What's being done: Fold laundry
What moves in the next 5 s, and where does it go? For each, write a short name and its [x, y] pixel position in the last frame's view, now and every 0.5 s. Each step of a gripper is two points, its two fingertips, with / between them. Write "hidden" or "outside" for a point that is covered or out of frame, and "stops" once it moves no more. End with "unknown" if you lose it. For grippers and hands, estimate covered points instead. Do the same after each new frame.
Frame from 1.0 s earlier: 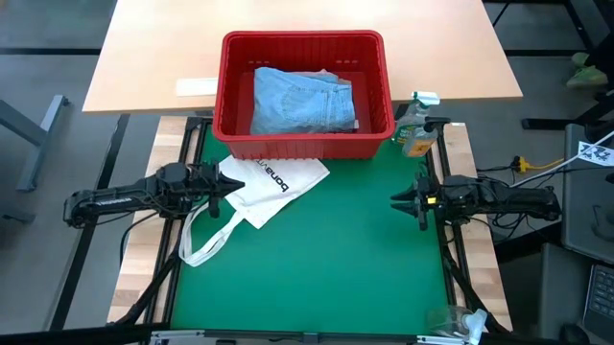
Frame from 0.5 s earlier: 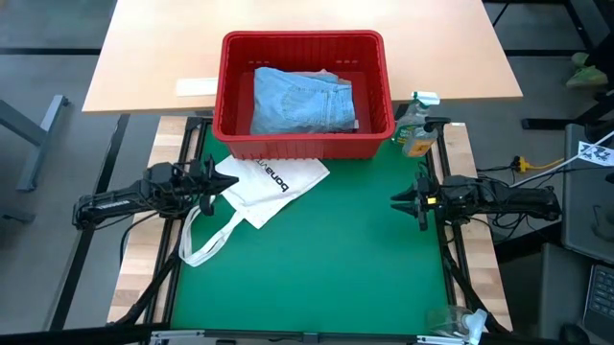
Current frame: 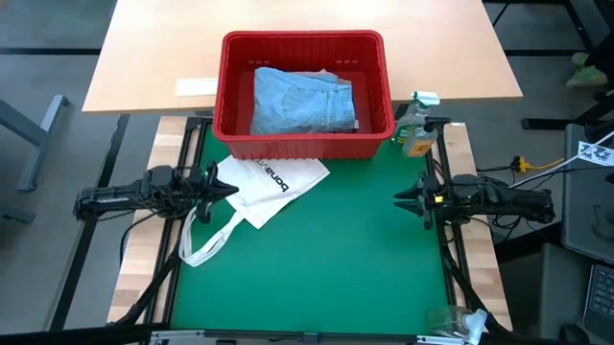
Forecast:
robot's right gripper: [393, 203]/[393, 196] [387, 203]/[386, 197] [386, 204]/[386, 197] [386, 204]/[386, 197] [386, 204]/[385, 197] [386, 203]/[386, 196] [386, 203]/[386, 195] [385, 203]/[385, 195] [381, 205]/[380, 197] stops

